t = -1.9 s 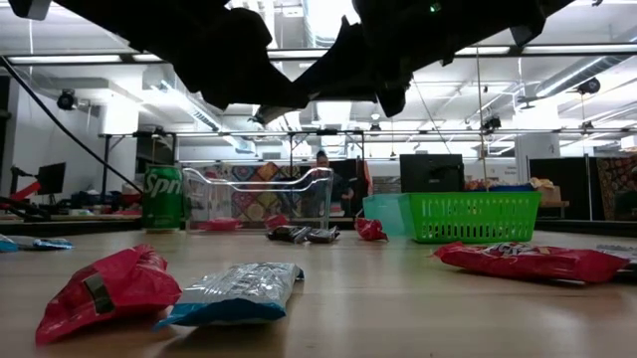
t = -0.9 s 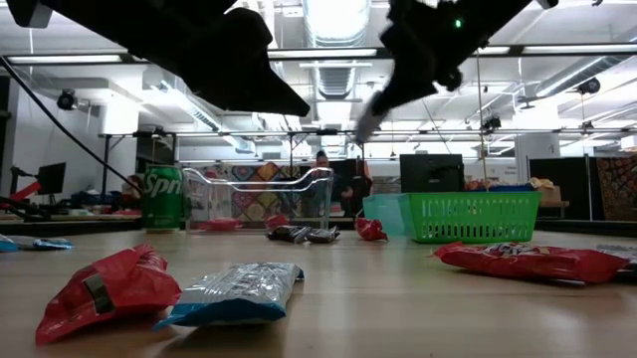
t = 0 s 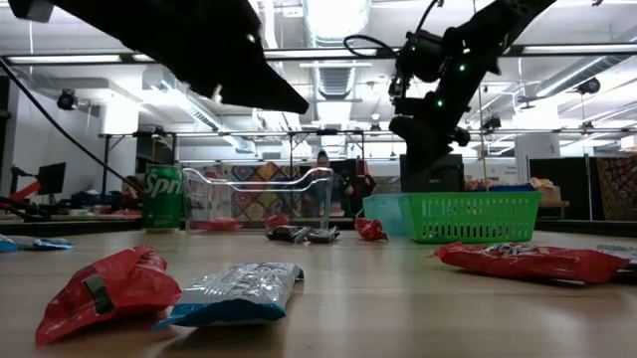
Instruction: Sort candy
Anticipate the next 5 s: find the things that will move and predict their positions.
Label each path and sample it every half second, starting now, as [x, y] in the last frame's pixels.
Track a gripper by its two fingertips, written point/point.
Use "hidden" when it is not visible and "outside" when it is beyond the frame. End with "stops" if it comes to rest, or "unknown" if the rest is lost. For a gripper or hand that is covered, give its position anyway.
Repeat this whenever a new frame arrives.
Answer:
red candy packet: hidden hidden hidden hidden hidden hidden [203, 66] [252, 103] [252, 157] [248, 193] [252, 212]
robot's left gripper: [297, 102]/[305, 105] [168, 152]/[158, 139] outside outside outside outside [209, 61]/[209, 61] [277, 94]/[277, 94] [279, 154]/[279, 154] [263, 202]/[263, 202] [270, 210]/[270, 210]
robot's right gripper: [406, 170]/[415, 169] [398, 141]/[408, 144] [392, 133]/[401, 136] [392, 132]/[401, 136] [392, 132]/[401, 136] [396, 94]/[403, 102] [414, 44]/[414, 61] [434, 22]/[428, 43] [431, 37]/[428, 54] stops

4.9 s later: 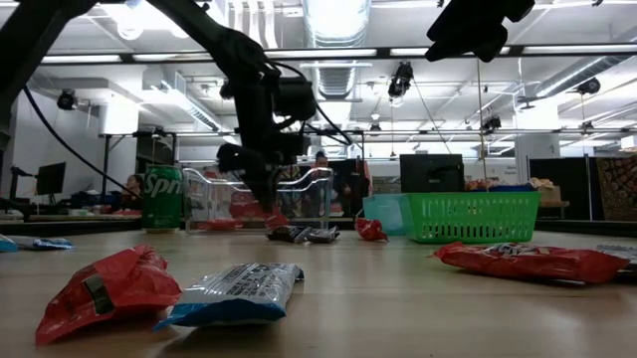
red candy packet: [252, 210] [255, 221] stops
robot's left gripper: [269, 210]/[269, 210] [270, 211]/[269, 212] [275, 192]/[272, 194] [289, 102]/[288, 101] [277, 55]/[278, 53] [258, 40]/[258, 37] [260, 51]/[261, 48] [263, 55]/[263, 53] [263, 55]/[264, 53] [264, 55]/[264, 52] [267, 50]/[267, 48]
robot's right gripper: [432, 39]/[429, 56] [432, 39]/[429, 56] [431, 38]/[430, 58] [454, 65]/[452, 85] [496, 120]/[473, 126] [526, 185]/[488, 180] [513, 232]/[471, 220] [517, 261]/[476, 249] [503, 259]/[499, 259] [453, 172]/[452, 172] [425, 140]/[425, 140]

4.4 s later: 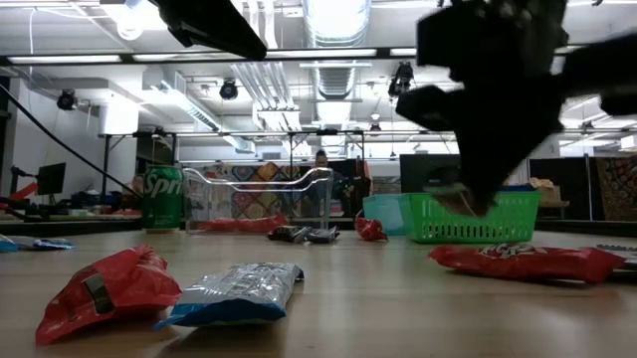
brown chocolate bar: [461, 200] [469, 191] [478, 182] [481, 184] [478, 205] [474, 226] stops
robot's left gripper: [263, 55]/[264, 53] [267, 50]/[267, 48] [267, 50]/[267, 48] [266, 51]/[266, 49] [266, 51]/[266, 49] [266, 51]/[266, 49] [262, 56]/[262, 54] [176, 22]/[161, 10] [149, 125]/[79, 119] [156, 226]/[74, 249] [147, 266]/[69, 298]
robot's right gripper: [471, 196]/[470, 196] [414, 130]/[413, 130] [481, 167]/[481, 167] [482, 173]/[482, 173] [475, 175]/[475, 174] [472, 173]/[472, 172] [465, 140]/[465, 142] [482, 105]/[479, 109] [490, 100]/[486, 104] [495, 98]/[491, 103] [501, 96]/[496, 101]

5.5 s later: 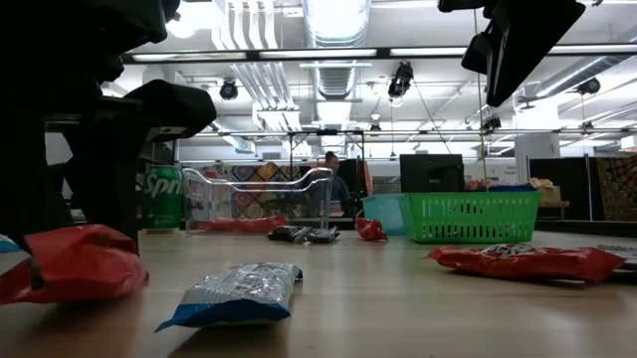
red candy packet: [73, 266] [150, 206] [228, 146] [275, 136] [299, 155] [297, 178] [293, 195] [291, 214] stops
robot's left gripper: [124, 271]/[95, 282] [178, 103]/[171, 102] [242, 103]/[242, 104] [263, 143]/[265, 143] [289, 153]/[290, 153] [287, 179]/[289, 179] [283, 188]/[285, 189] [281, 197]/[284, 199] [272, 186]/[275, 189] [301, 122]/[304, 121] [290, 69]/[292, 64]
robot's right gripper: [501, 96]/[496, 101] [500, 95]/[495, 101] [497, 94]/[492, 99] [496, 93]/[491, 99] [495, 93]/[491, 99] [494, 93]/[490, 98] [493, 92]/[489, 98] [493, 92]/[489, 98] [497, 94]/[493, 100] [549, 88]/[545, 95] [603, 104]/[586, 112]

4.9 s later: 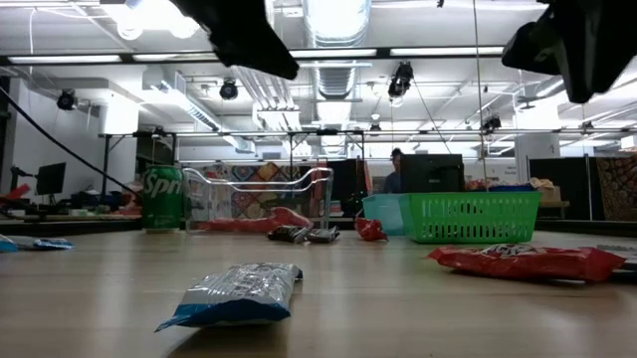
red Skittles packet: [527, 263] [527, 263] [527, 263] [527, 263] [528, 263] [527, 264] [527, 264] [527, 264] [527, 264] [520, 264] [503, 264]
brown and silver chocolate bar: [622, 259] [622, 259] [622, 259] [623, 260] [611, 259] [588, 256] [573, 254] [573, 254] [572, 254] [545, 234] [485, 185]
robot's left gripper: [295, 75]/[297, 71] [287, 40]/[288, 32] [286, 33]/[287, 23] [291, 48]/[293, 39] [292, 51]/[294, 42] [292, 51]/[294, 42] [295, 49]/[295, 41] [299, 62]/[299, 57] [302, 56]/[302, 51] stops
robot's right gripper: [596, 92]/[584, 99] [635, 166]/[587, 169] outside/[595, 246] outside/[597, 269] [629, 276]/[611, 272] [563, 215]/[563, 215] [570, 179]/[569, 179] [563, 208]/[560, 217] [554, 237]/[550, 250] [545, 268]/[543, 271] [510, 224]/[510, 224]

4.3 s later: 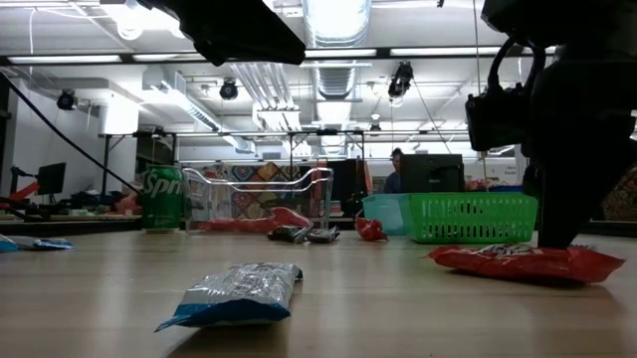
red Skittles packet: [527, 264] [510, 264] [493, 264] [486, 265] stops
brown and silver chocolate bar: [569, 254] [509, 205] [448, 156] [426, 152] [439, 173] [447, 209] [448, 228] stops
silver and blue candy packet: [40, 244] [40, 244] [40, 244] [40, 244] [40, 244] [40, 244] [40, 244] [40, 244] [40, 244] [60, 244] [97, 246]
robot's left gripper: [302, 55]/[302, 51] [302, 55]/[303, 51] [302, 55]/[302, 51] [303, 54]/[303, 50] [301, 59]/[302, 56] [300, 60]/[301, 57] [263, 102]/[263, 100] [92, 164]/[89, 164] [45, 219]/[39, 221] [64, 241]/[60, 243] [122, 221]/[114, 223]
robot's right gripper: [560, 275]/[555, 278] [525, 254]/[525, 254] [459, 153]/[459, 153] [448, 159]/[449, 159] [450, 167]/[451, 167] [446, 166]/[453, 167] [425, 132]/[431, 135] [423, 116]/[428, 119] stops

